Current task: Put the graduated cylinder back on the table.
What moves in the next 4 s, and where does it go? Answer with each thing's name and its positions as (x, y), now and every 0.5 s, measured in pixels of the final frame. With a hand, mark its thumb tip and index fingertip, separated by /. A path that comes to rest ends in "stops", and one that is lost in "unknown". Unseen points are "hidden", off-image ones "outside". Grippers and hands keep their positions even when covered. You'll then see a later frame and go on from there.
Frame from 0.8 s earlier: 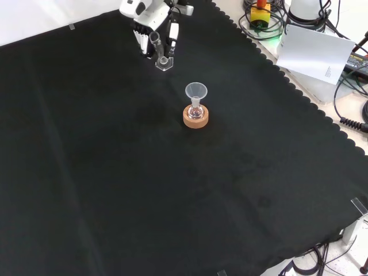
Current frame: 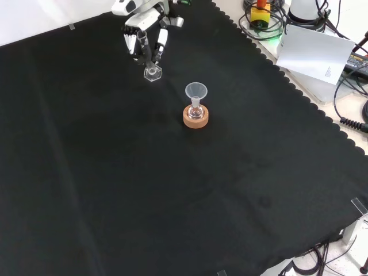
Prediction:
clear graduated cylinder: (148, 55) (139, 65) (136, 71) (136, 76) (135, 78) (134, 81) stops
white five-fingered robot hand: (155, 63)/(141, 62) (145, 72)/(131, 71) (143, 79)/(129, 77) (143, 83)/(129, 82) (142, 85)/(127, 86) (142, 87)/(125, 89) (141, 82)/(117, 83) (141, 75)/(108, 74) (141, 70)/(101, 67)

